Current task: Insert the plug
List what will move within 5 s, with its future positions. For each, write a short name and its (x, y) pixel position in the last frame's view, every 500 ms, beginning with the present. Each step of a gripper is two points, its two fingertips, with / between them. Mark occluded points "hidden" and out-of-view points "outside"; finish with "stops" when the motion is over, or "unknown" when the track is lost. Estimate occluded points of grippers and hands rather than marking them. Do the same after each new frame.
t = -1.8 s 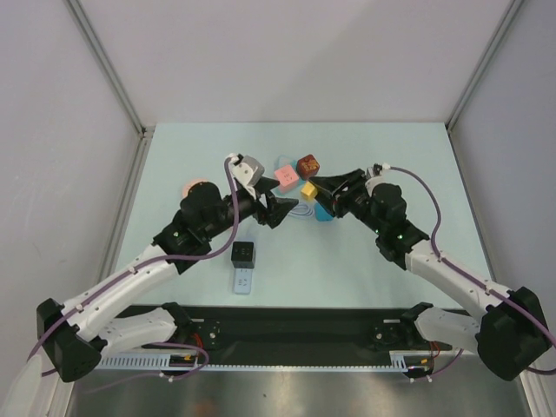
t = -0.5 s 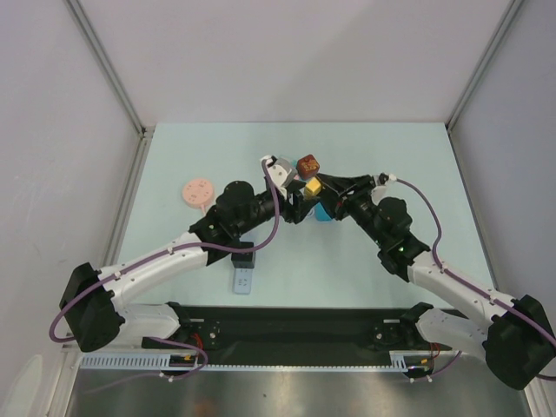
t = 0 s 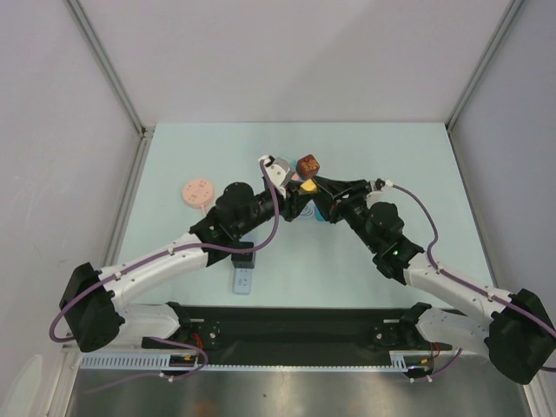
yellow plug adapter: (308, 187) (304, 194) (306, 195) (304, 194) (278, 175) hidden (190, 175) (187, 181) (184, 179) (185, 183) (185, 184)
robot's left gripper: (308, 185)/(315, 192) (306, 189)/(317, 199) (303, 191)/(314, 201) (306, 194)/(310, 198) (303, 191)/(308, 197) (218, 156)/(225, 161) (189, 171)/(195, 174) (184, 183)/(190, 186) stops
robot's right gripper: (312, 179)/(310, 189) (307, 188)/(304, 198) (311, 184)/(307, 194) (309, 185)/(305, 195) (317, 178)/(311, 199) (360, 180)/(355, 196) (348, 189)/(353, 205) (343, 191)/(352, 207) stops

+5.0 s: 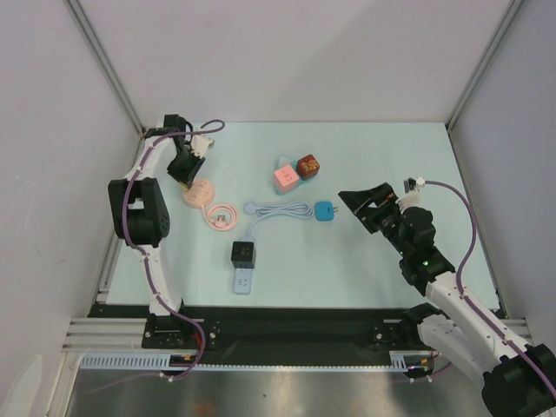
coiled pink cord: (221, 216) (218, 216) (217, 216) (215, 215) (212, 217) (210, 222) (204, 222) (200, 222) (201, 223) (204, 225) (206, 227)
robot's left gripper: (184, 184)/(189, 187) (184, 182)/(189, 185) (184, 180)/(189, 184) (184, 179)/(189, 183) (185, 184)/(190, 188) (184, 187)/(189, 191) (180, 183)/(185, 187) (179, 183)/(183, 188) (171, 188)/(179, 196) (175, 194)/(185, 204) (173, 197)/(187, 208)
robot's right gripper: (341, 192)/(352, 206) (341, 192)/(353, 205) (341, 192)/(353, 205) (338, 194)/(352, 207) (338, 192)/(351, 203) (337, 194)/(352, 204) (326, 192)/(343, 202) (323, 196)/(343, 201) (328, 192)/(349, 198) (343, 186)/(362, 193) (349, 188)/(368, 196)

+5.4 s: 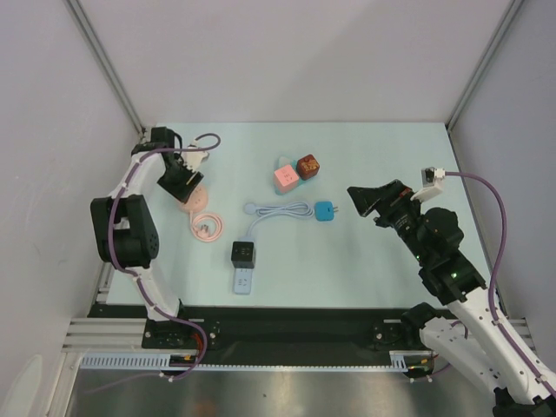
robot's left gripper: (172, 190)/(187, 201) (180, 173)/(193, 184) (182, 180)/(193, 189) (181, 179)/(191, 188) (181, 181)/(186, 185) (176, 185)/(181, 189) (172, 185)/(177, 187) (172, 180)/(177, 182) (173, 181)/(178, 183) (171, 204)/(192, 212) (154, 179)/(181, 189)
robot's right gripper: (351, 187)/(369, 194) (351, 186)/(370, 194) (352, 185)/(370, 193) (351, 185)/(370, 193) (352, 184)/(371, 193) (350, 186)/(368, 194) (352, 186)/(370, 194) (353, 187)/(372, 193) (359, 188)/(379, 194) (360, 189)/(381, 194) (364, 186)/(385, 192)

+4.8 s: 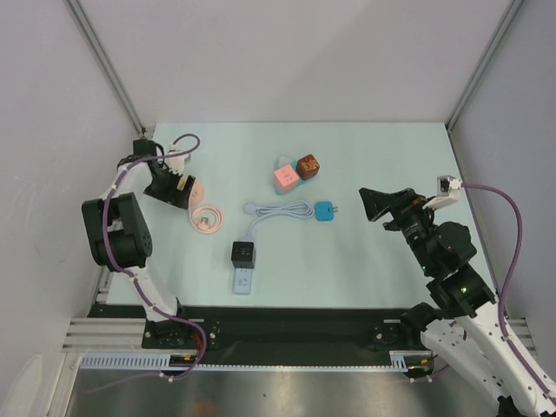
robot's left gripper: (164, 198)/(187, 207) (142, 152)/(173, 152) (168, 181)/(175, 181) (163, 168)/(166, 168) (169, 163)/(169, 163) (173, 175)/(173, 175) (157, 156)/(186, 153) (223, 183)/(249, 185) (240, 205)/(260, 210) (242, 199)/(262, 208) (244, 199)/(263, 209)
robot's right gripper: (362, 188)/(383, 193) (365, 186)/(386, 193) (366, 186)/(387, 194) (366, 183)/(388, 191) (367, 182)/(389, 190) (368, 183)/(390, 190) (365, 185)/(387, 192) (351, 196)/(361, 198) (334, 204)/(343, 206) (334, 206)/(341, 208) (333, 207)/(337, 208)

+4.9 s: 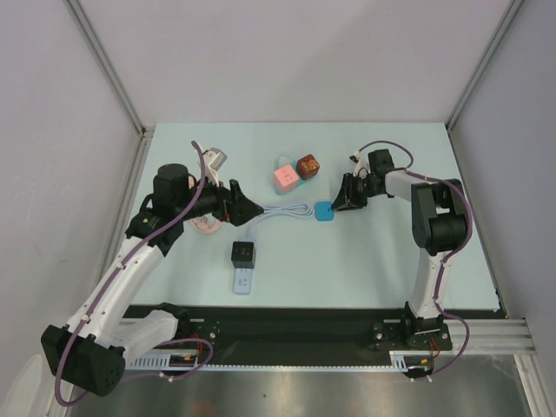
blue plug adapter: (324, 211) (324, 209) (328, 190) (301, 188) (283, 192) (280, 195) stops
robot's left gripper: (243, 199)/(263, 208) (246, 201)/(264, 210) (251, 201)/(268, 207) (277, 196)/(289, 204) (289, 193)/(293, 196) (291, 193)/(291, 195) (290, 196)/(290, 197) (291, 198)/(292, 201) (290, 197)/(292, 202) (289, 196)/(292, 201) (288, 191)/(290, 195)
robot's right gripper: (333, 207)/(337, 209) (336, 208)/(336, 208) (341, 195)/(341, 195) (311, 184)/(311, 184) (296, 192)/(296, 192) stops

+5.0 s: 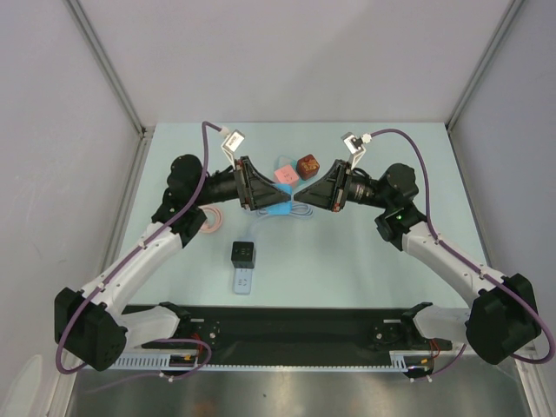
blue plug adapter: (279, 199) (279, 199) (279, 199) (276, 197) (255, 191) (203, 181) (189, 181) (188, 186) stops
robot's left gripper: (288, 191)/(290, 195) (288, 193)/(290, 197) (289, 196)/(290, 199) (291, 200)/(291, 201) (265, 180)/(268, 183) (199, 180)/(203, 182) (187, 179)/(191, 181) (191, 188)/(194, 190) stops
robot's right gripper: (295, 195)/(295, 195) (295, 195)/(295, 195) (295, 195)/(295, 195) (294, 195)/(295, 193) (324, 187)/(328, 180) (327, 197)/(337, 190) (313, 209)/(324, 200) stops

